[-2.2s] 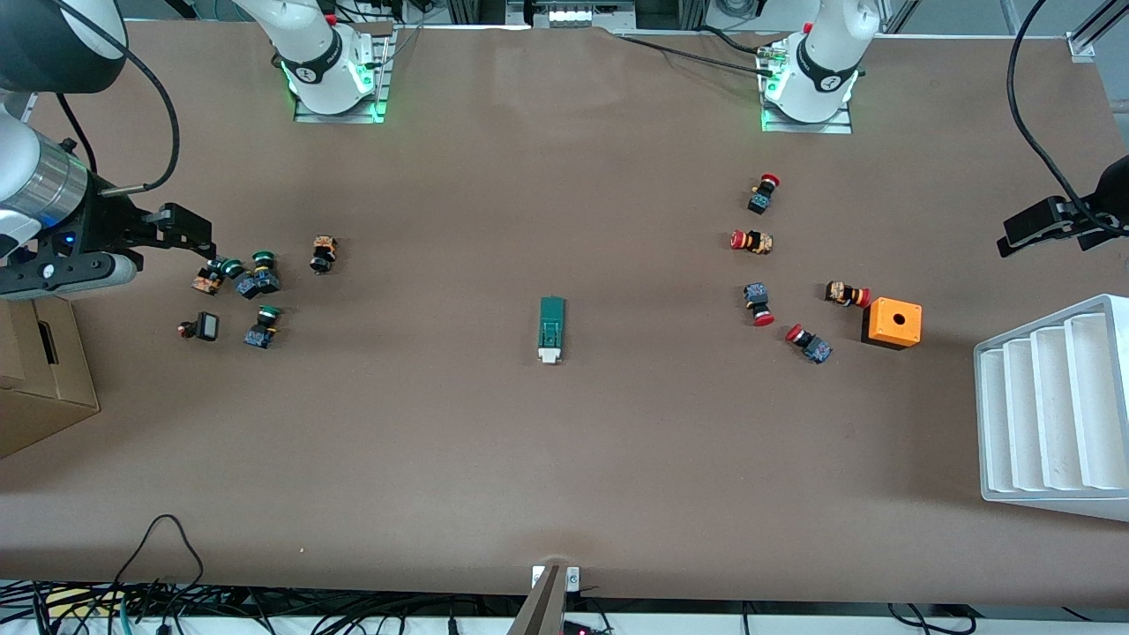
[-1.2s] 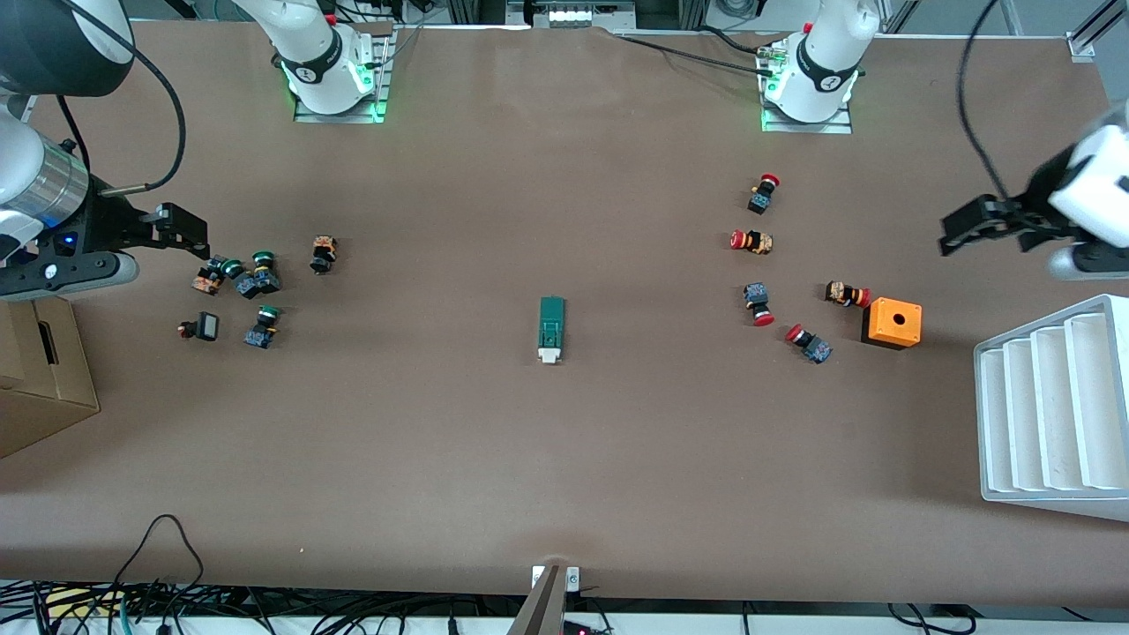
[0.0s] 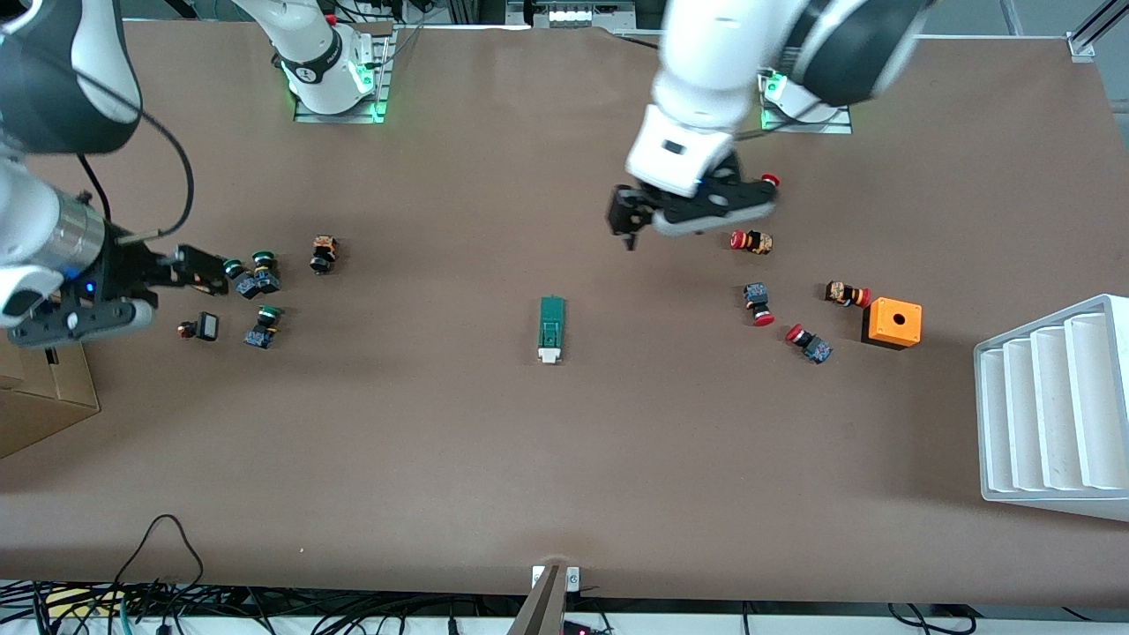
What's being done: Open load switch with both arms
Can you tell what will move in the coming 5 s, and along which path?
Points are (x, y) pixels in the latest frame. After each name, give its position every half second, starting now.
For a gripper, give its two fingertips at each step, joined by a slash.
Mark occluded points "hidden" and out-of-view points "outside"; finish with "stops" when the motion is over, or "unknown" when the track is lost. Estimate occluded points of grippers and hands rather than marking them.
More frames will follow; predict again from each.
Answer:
robot's left gripper: (627, 244)/(690, 230) (549, 250)/(606, 235) (526, 266)/(577, 258) (525, 291)/(572, 289) (537, 307)/(581, 307) (528, 306)/(572, 307) (532, 308)/(569, 308) stops
robot's right gripper: (160, 304)/(224, 291) (190, 355)/(247, 350) (292, 414)/(333, 432) (399, 418)/(428, 454) (486, 387)/(506, 429) (532, 361)/(543, 396) (543, 353)/(550, 378) (546, 349)/(552, 375) stops

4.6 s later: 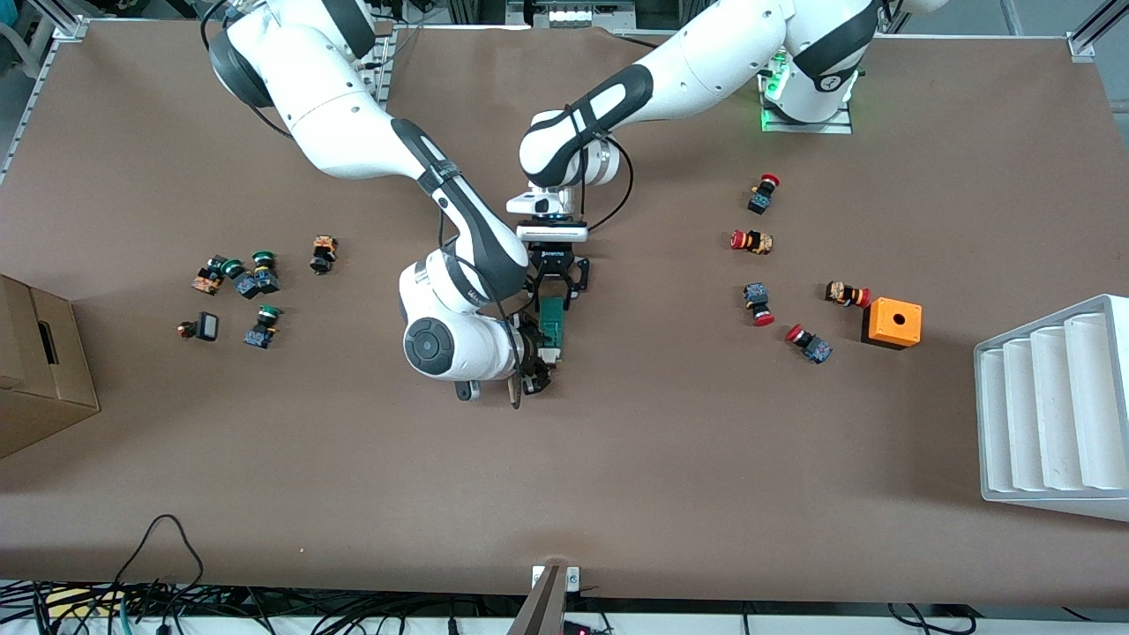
robot's right gripper: (546, 341)/(552, 367) (547, 344)/(553, 370) (549, 347)/(552, 365) (550, 348)/(553, 364) (551, 348)/(553, 363) (551, 346)/(553, 362) (551, 342)/(553, 353) (551, 338)/(553, 350) (551, 330)/(553, 341) stops

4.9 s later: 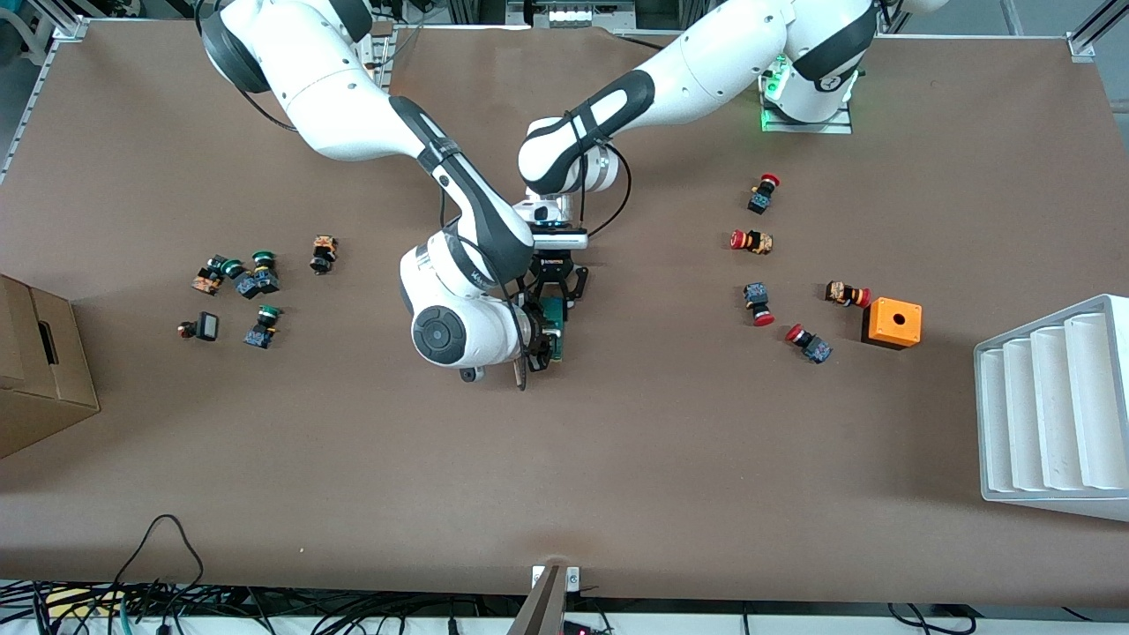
robot's right gripper: (550, 324)/(553, 336) (551, 323)/(553, 334) (552, 320)/(554, 330) (552, 314)/(554, 323) (551, 308)/(554, 318) (550, 306)/(553, 315) (551, 305)/(553, 312) (552, 305)/(553, 306) (553, 304)/(553, 306) (553, 305)/(553, 307) (549, 303)/(553, 315)

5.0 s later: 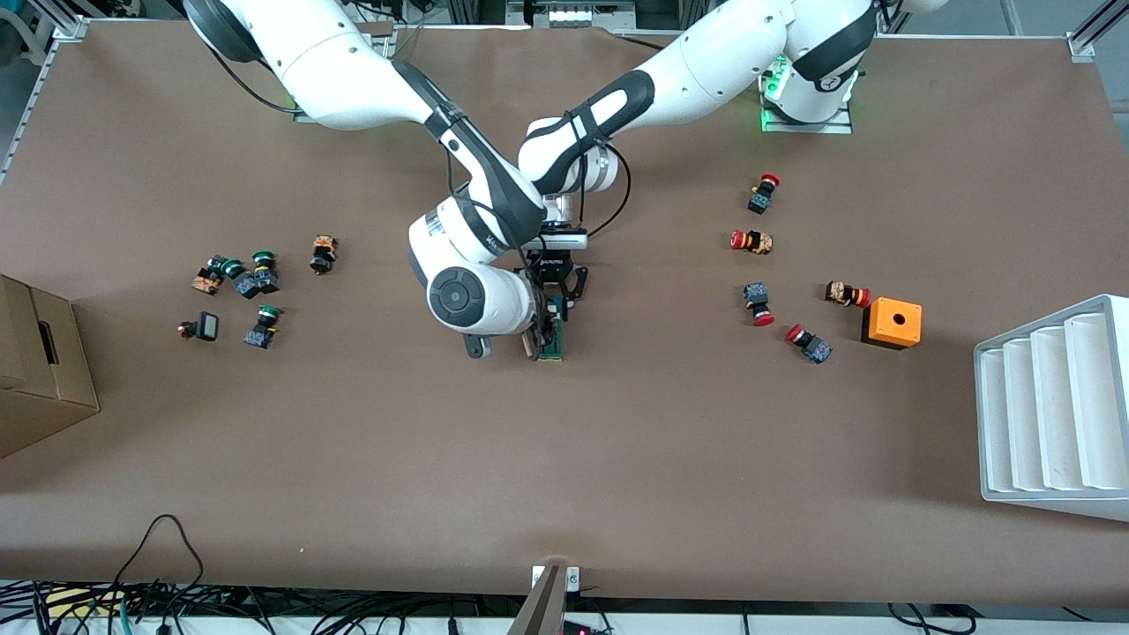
robot's left gripper: (538, 321)/(563, 320) (516, 313)/(562, 314) (510, 312)/(558, 313) (523, 303)/(573, 299) (554, 291)/(612, 286) (610, 286)/(673, 283) (714, 295)/(781, 292) (835, 294)/(905, 294) (945, 279)/(1020, 283) (954, 270)/(1026, 273) (962, 258)/(1035, 259)
robot's right gripper: (549, 304)/(552, 315) (488, 319)/(502, 348) (353, 290)/(397, 318) (199, 270)/(258, 273) (100, 260)/(167, 251) (111, 264)/(179, 254) (117, 275)/(185, 264) (115, 276)/(186, 263) (105, 275)/(178, 262) (108, 272)/(180, 259) (115, 269)/(185, 256)

